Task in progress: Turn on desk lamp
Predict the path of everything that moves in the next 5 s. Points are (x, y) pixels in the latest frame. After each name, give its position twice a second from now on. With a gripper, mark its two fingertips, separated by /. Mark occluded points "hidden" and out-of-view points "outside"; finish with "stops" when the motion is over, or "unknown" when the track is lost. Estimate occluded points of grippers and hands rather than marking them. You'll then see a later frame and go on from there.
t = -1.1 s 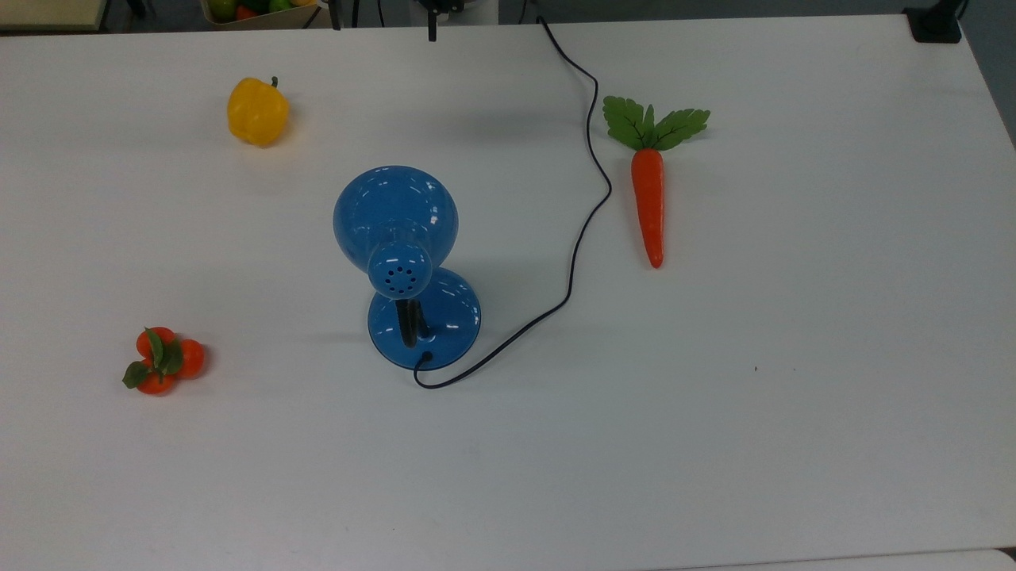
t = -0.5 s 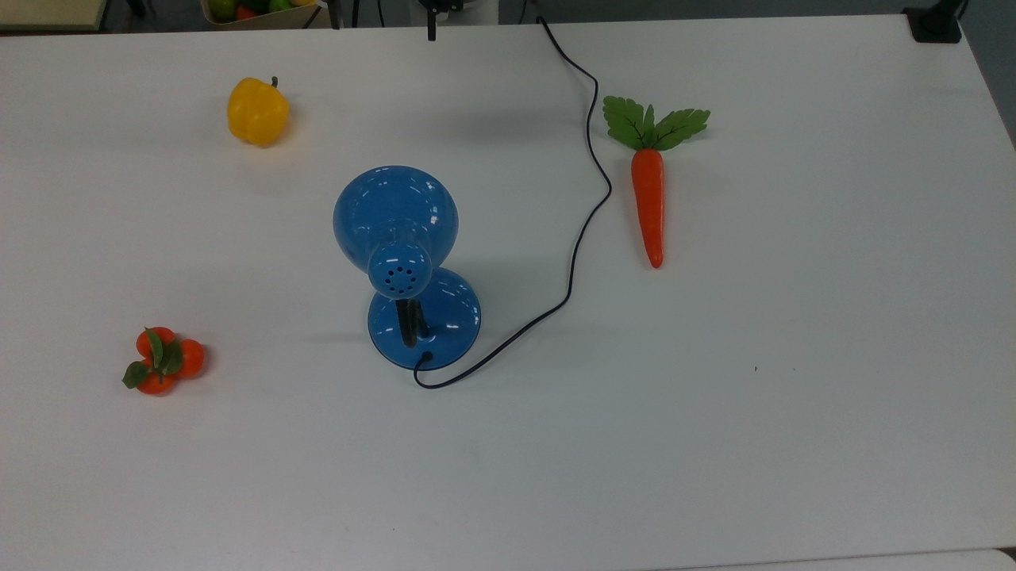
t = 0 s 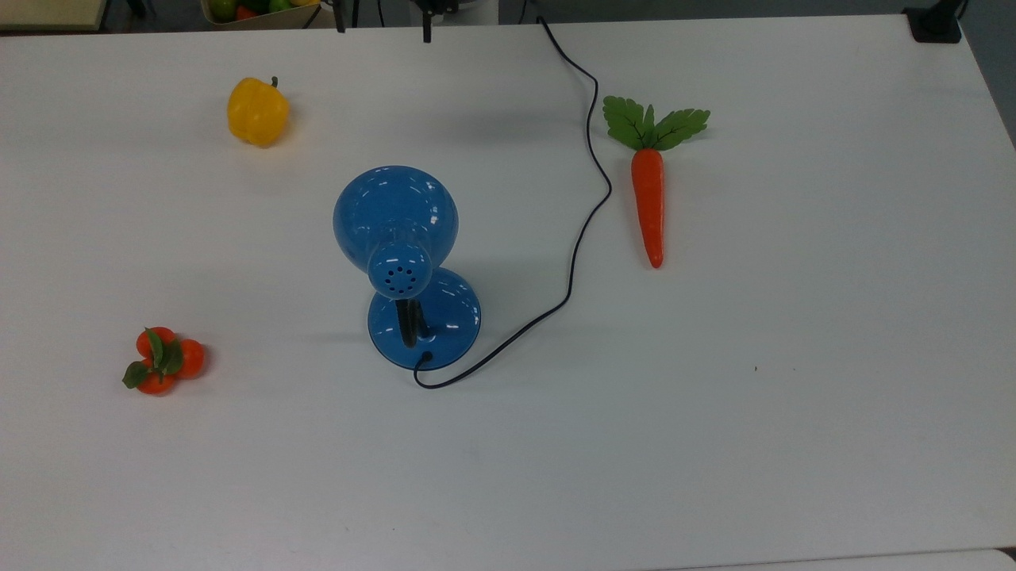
robot gripper: (341, 30)/(427, 40) (375, 44)/(395, 45) (389, 86)/(397, 86) (399, 136)/(407, 136) (406, 203)/(414, 203) (411, 248)/(419, 248) (413, 264)/(421, 264) (414, 270)/(422, 270) (414, 273)/(422, 273) (414, 275)/(422, 275) (413, 266)/(421, 266)

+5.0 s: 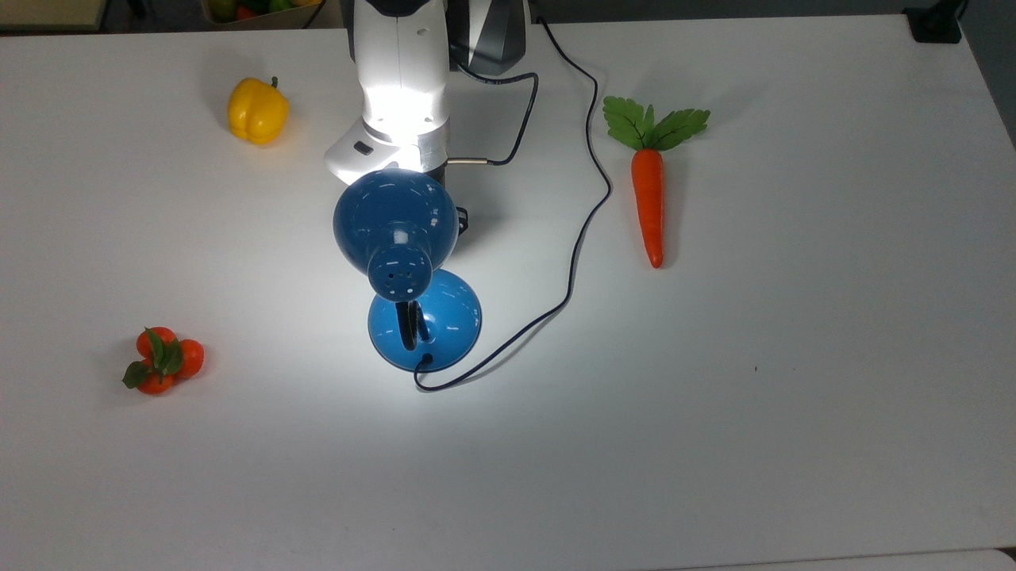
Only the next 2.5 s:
robot gripper: (413, 265)/(421, 265) (404, 203)/(412, 203) (394, 120)/(402, 120) (379, 64)/(396, 65) (352, 36)/(403, 41) outside

